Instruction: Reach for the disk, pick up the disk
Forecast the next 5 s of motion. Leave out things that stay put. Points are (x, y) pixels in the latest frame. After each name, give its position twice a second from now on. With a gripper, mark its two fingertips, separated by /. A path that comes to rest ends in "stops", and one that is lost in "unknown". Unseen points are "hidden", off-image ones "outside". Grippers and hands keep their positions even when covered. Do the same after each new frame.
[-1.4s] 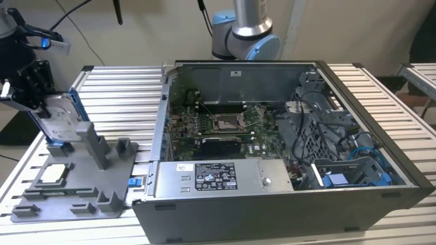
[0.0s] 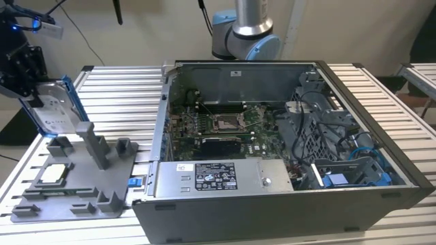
hard disk in blue caddy: (55, 108) (53, 104) (51, 101) (48, 97) (46, 94) (44, 90) (42, 86) (40, 83) (38, 78) (35, 74) (33, 70)
gripper: (46, 111)/(46, 111) (44, 108)/(44, 108) (42, 104)/(42, 104) (40, 101)/(40, 101) (37, 97)/(37, 97) (35, 94)/(35, 94) (33, 90)/(33, 90) (31, 87)/(31, 87) (28, 83)/(28, 83) (25, 79)/(25, 79) (23, 75)/(23, 75)

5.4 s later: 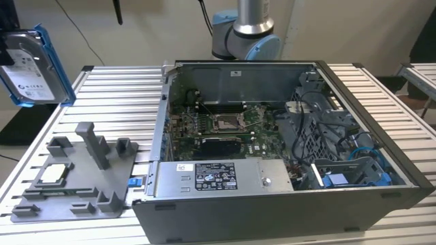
hard disk in blue caddy: (31, 67) (28, 64) (26, 61) (25, 59) (25, 59) (24, 56) (21, 53) (19, 48) (16, 43) (14, 39) (14, 39)
gripper: (21, 71)/(21, 71) (18, 67)/(18, 67) (17, 64)/(17, 64) (16, 63)/(16, 63) (16, 63)/(16, 63) (14, 61)/(14, 61) (12, 57)/(12, 57) (9, 53)/(9, 53) (6, 47)/(6, 47) (4, 43)/(4, 43) (3, 43)/(3, 43)

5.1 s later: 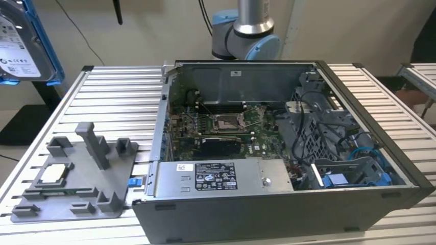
hard disk in blue caddy: (14, 39) (14, 38) (14, 38) (14, 38) (17, 37) (23, 37) (30, 37) (36, 37) (43, 36) (49, 36) (55, 36)
gripper: (4, 43)/(4, 43) (5, 42)/(5, 42) (5, 41)/(5, 41) (5, 41)/(5, 41) (7, 41)/(7, 41) (15, 41)/(15, 41) (23, 40)/(23, 40) (31, 40)/(31, 40) (38, 40)/(38, 40) (45, 40)/(45, 40) (52, 40)/(52, 40)

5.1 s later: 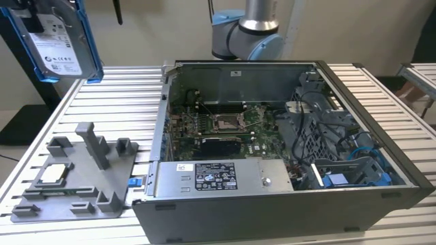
hard disk in blue caddy: (57, 36) (63, 36) (69, 36) (74, 35) (80, 35) (87, 35) (95, 35) (103, 36) (112, 36) (121, 36) (130, 36)
gripper: (54, 40)/(54, 40) (61, 40)/(61, 40) (68, 39)/(68, 39) (73, 39)/(73, 39) (80, 39)/(80, 39) (86, 39)/(86, 39) (96, 39)/(96, 39) (107, 39)/(107, 39) (118, 39)/(118, 39) (127, 39)/(127, 39) (134, 39)/(134, 39)

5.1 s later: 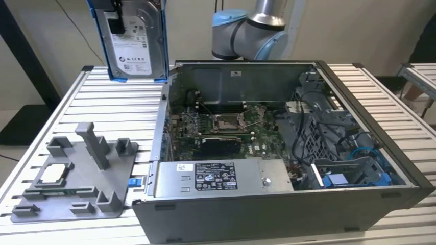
hard disk in blue caddy: (131, 36) (140, 36) (148, 37) (156, 37) (166, 37) (173, 37) (178, 37) (183, 37) stops
gripper: (135, 39)/(135, 39) (144, 40)/(144, 40) (153, 40)/(153, 40) (161, 40)/(161, 40) (170, 40)/(170, 40) (177, 40)/(177, 40) (183, 40)/(183, 40) (186, 40)/(186, 40) stops

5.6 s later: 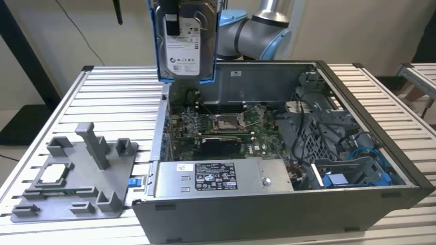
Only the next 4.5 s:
hard disk in blue caddy: (185, 37) (185, 39) (185, 42) (185, 44) (185, 46) (185, 47) (185, 47) (185, 48) (185, 48) (185, 52)
gripper: (189, 40)/(189, 40) (189, 42)/(189, 42) (189, 45)/(189, 45) (190, 48)/(190, 48) (190, 50)/(190, 50) (190, 50)/(190, 50) (190, 50)/(190, 50) (190, 50)/(190, 50) (191, 52)/(191, 52) (192, 57)/(192, 57)

